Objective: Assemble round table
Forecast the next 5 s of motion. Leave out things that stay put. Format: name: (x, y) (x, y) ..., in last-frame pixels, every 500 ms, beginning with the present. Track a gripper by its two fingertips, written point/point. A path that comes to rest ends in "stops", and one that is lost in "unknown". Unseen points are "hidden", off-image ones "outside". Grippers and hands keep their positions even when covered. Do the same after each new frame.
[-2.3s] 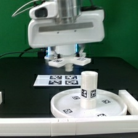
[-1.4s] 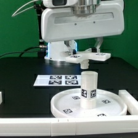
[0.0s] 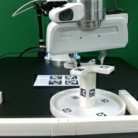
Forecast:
gripper: (80, 68)/(96, 66) (79, 70)/(96, 68) (79, 70)/(96, 68) (79, 70)/(97, 69) (80, 69)/(97, 70) (83, 69)/(95, 71) (86, 69)/(94, 71) (89, 68)/(90, 72) (91, 68)/(88, 72) (93, 64)/(89, 70) (94, 57)/(93, 62)

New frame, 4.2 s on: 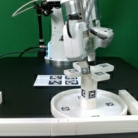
gripper: (91, 68)/(87, 73) (94, 58)/(91, 62) (92, 58)/(95, 61) (90, 57)/(106, 59) (86, 57)/(112, 57) (87, 58)/(113, 57) (88, 59)/(110, 56) (90, 61)/(106, 57) (94, 61)/(100, 58) (91, 67)/(94, 62) (86, 71)/(89, 66)

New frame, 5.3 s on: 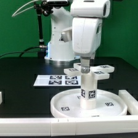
gripper: (86, 71)/(90, 66) (88, 71)/(93, 66) (88, 70)/(96, 64) (85, 70)/(95, 65) (78, 70)/(95, 65) (82, 67)/(99, 62) (81, 70)/(98, 65) (81, 71)/(98, 66) (82, 71)/(99, 67) (81, 72)/(98, 67) (81, 72)/(98, 67)

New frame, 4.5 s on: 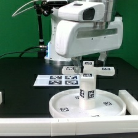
gripper: (81, 72)/(98, 67) (81, 72)/(98, 67) (78, 70)/(97, 66) (78, 71)/(97, 67) (78, 71)/(98, 67) (75, 66)/(98, 64) (73, 66)/(97, 64) (75, 70)/(100, 67) (75, 72)/(100, 70) (79, 72)/(95, 70) (79, 71)/(96, 71)

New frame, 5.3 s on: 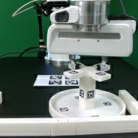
gripper: (79, 71)/(97, 72) (82, 70)/(97, 72) (84, 70)/(96, 73) (87, 69)/(94, 73) (90, 69)/(90, 74) (93, 70)/(87, 74) (95, 68)/(86, 73) (96, 60)/(90, 65) (94, 61)/(105, 64) (89, 62)/(110, 63) (89, 62)/(115, 61)

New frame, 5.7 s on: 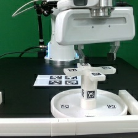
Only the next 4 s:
white cross-shaped table base: (90, 71) (90, 71) (90, 71) (89, 71) (88, 71) (87, 71) (84, 71) (82, 71) (82, 71)
white round tabletop: (89, 105) (89, 105) (89, 105) (89, 105) (88, 105) (87, 105) (84, 105) (82, 105) (82, 105)
white cylindrical table leg: (89, 91) (89, 91) (89, 91) (89, 90) (88, 90) (87, 90) (84, 90) (82, 91) (82, 90)
gripper: (86, 63)/(109, 60) (87, 63)/(104, 60) (86, 68)/(97, 64) (83, 71)/(95, 67) (82, 73)/(93, 68) (82, 72)/(90, 69) (78, 73)/(87, 70) (75, 72)/(89, 70) (73, 71)/(90, 70)

